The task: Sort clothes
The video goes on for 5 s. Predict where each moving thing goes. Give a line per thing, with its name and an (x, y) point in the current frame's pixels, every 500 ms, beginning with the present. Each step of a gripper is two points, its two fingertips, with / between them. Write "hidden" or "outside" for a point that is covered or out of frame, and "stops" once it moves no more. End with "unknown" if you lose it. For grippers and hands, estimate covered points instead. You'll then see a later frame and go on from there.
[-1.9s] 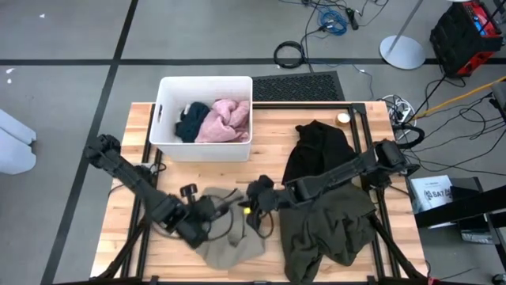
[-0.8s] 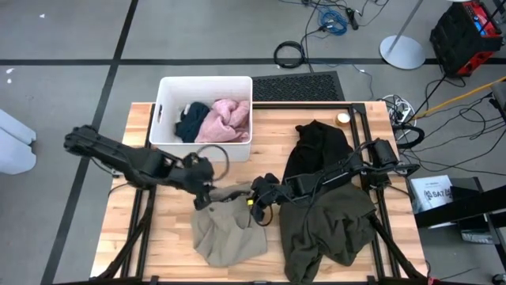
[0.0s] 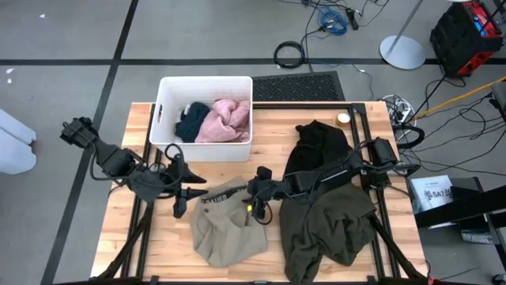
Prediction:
beige garment with dark waistband: (229, 225) (227, 222) (227, 222) (230, 222) (247, 188) (259, 144) (261, 112) (217, 93) (220, 92) (226, 80) (214, 89)
robot's left gripper: (206, 182)/(207, 192) (206, 182)/(207, 192) (205, 185)/(206, 196) (206, 185)/(207, 196) (209, 188)/(211, 198) (212, 188)/(214, 199) (229, 194)/(230, 204) (234, 192)/(236, 201) stops
robot's right gripper: (242, 199)/(245, 188) (244, 200)/(247, 188) (247, 199)/(247, 199) (242, 196)/(242, 196) (251, 182)/(251, 181) (287, 125)/(287, 124) (260, 74)/(260, 74) (230, 36)/(230, 36) (226, 36)/(226, 35) (244, 21)/(244, 20) (207, 47)/(207, 47)

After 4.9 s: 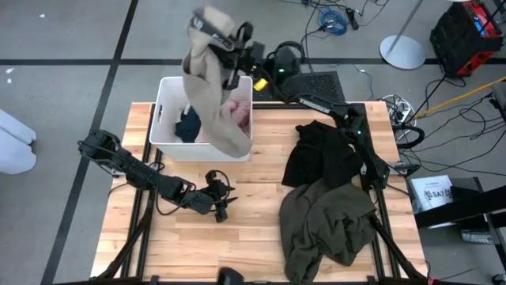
beige garment with dark waistband: (216, 85) (209, 104) (211, 103) (211, 102) (210, 103) (210, 111) (210, 119) (210, 118) (209, 117) (211, 120) (215, 123)
robot's left gripper: (235, 190)/(237, 199) (237, 186)/(239, 195) (205, 138)/(209, 146) (215, 120)/(219, 128) (203, 101)/(211, 107) (177, 100)/(186, 104) (186, 111)/(193, 116) (204, 127)/(210, 134) (193, 111)/(200, 117) (183, 109)/(191, 114) (178, 104)/(185, 110)
robot's right gripper: (212, 41)/(212, 41) (201, 67)/(201, 67) (206, 67)/(206, 67) (207, 68)/(207, 68) (209, 76)/(209, 76) (208, 83)/(208, 82) (213, 106)/(213, 106) (211, 107)/(211, 107) (209, 111)/(209, 111) (213, 110)/(213, 110) (215, 129)/(216, 129)

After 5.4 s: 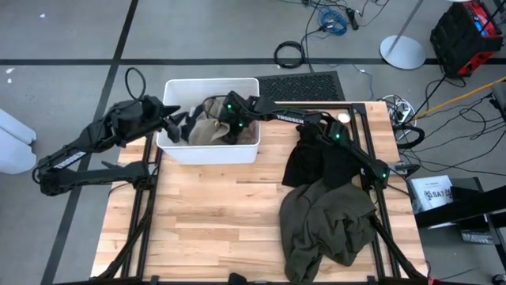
robot's left gripper: (181, 107)/(188, 113) (183, 109)/(189, 115) (183, 110)/(189, 116) (184, 110)/(190, 116) (196, 120)/(199, 128) (203, 143)/(203, 153) (206, 135)/(206, 145) (206, 133)/(206, 142) (206, 134)/(207, 143) (206, 134)/(207, 143) (208, 140)/(209, 149)
robot's right gripper: (224, 137)/(224, 136) (238, 134)/(238, 133) (223, 124)/(227, 118) (217, 112)/(223, 99) (246, 119)/(247, 104) (271, 141)/(274, 125) (270, 146)/(273, 130) (265, 144)/(268, 127) stops

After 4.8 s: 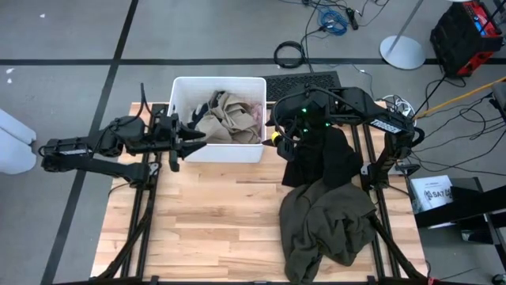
robot's left gripper: (206, 134)/(207, 143) (220, 171)/(218, 182) (226, 206)/(223, 219) stops
robot's right gripper: (263, 143)/(266, 126) (263, 156)/(265, 142) (302, 216)/(305, 199) (307, 233)/(310, 217) (265, 241)/(267, 225) (257, 244)/(259, 228) (257, 244)/(259, 228) (257, 244)/(259, 228) (257, 244)/(259, 228) (254, 243)/(256, 227) (261, 249)/(263, 233)

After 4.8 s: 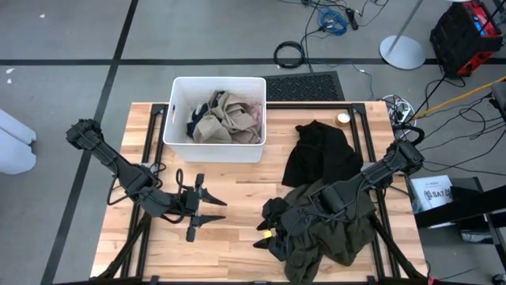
dark olive garment: (323, 226) (323, 226) (323, 226) (300, 228) (278, 229) (262, 229) stops
robot's left gripper: (227, 205)/(225, 217) (227, 205)/(225, 217) (227, 205)/(225, 217) (227, 205)/(225, 217) (235, 213)/(233, 225) (235, 215)/(233, 227) (225, 226)/(222, 237) (209, 218)/(212, 226) (209, 213)/(213, 221) (220, 216)/(222, 221) (227, 215)/(227, 215)
robot's right gripper: (255, 245)/(257, 230) (316, 235)/(319, 219) (334, 236)/(338, 221) (317, 228)/(317, 228) (263, 213)/(263, 213) (275, 222)/(276, 211) (269, 274)/(266, 255) (259, 275)/(256, 258) stops

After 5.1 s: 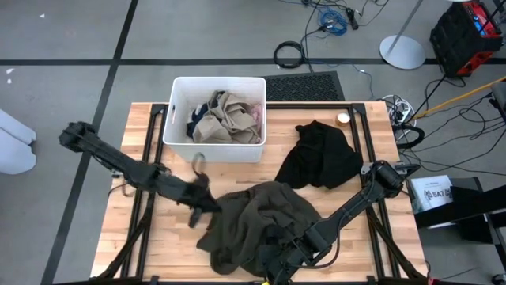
dark olive garment: (260, 230) (255, 217) (256, 214) (251, 205) (245, 194) (244, 190) (248, 197) (252, 205) (254, 209) stops
robot's left gripper: (225, 210)/(225, 210) (215, 174)/(215, 175) (217, 166)/(217, 167) (219, 168)/(220, 169) (192, 173)/(191, 174) (157, 133)/(156, 135) (199, 170)/(198, 171) (201, 196)/(201, 197) (197, 196)/(197, 199) (195, 204)/(195, 216) (211, 223)/(204, 238)
robot's right gripper: (260, 273)/(259, 257) (250, 257)/(248, 242) (247, 241)/(245, 227) (244, 238)/(244, 238) (288, 230)/(288, 230) (302, 158)/(302, 158) (298, 192)/(298, 192) (295, 217)/(295, 217) (300, 220)/(300, 220) (292, 218)/(292, 218) (290, 219)/(290, 219)

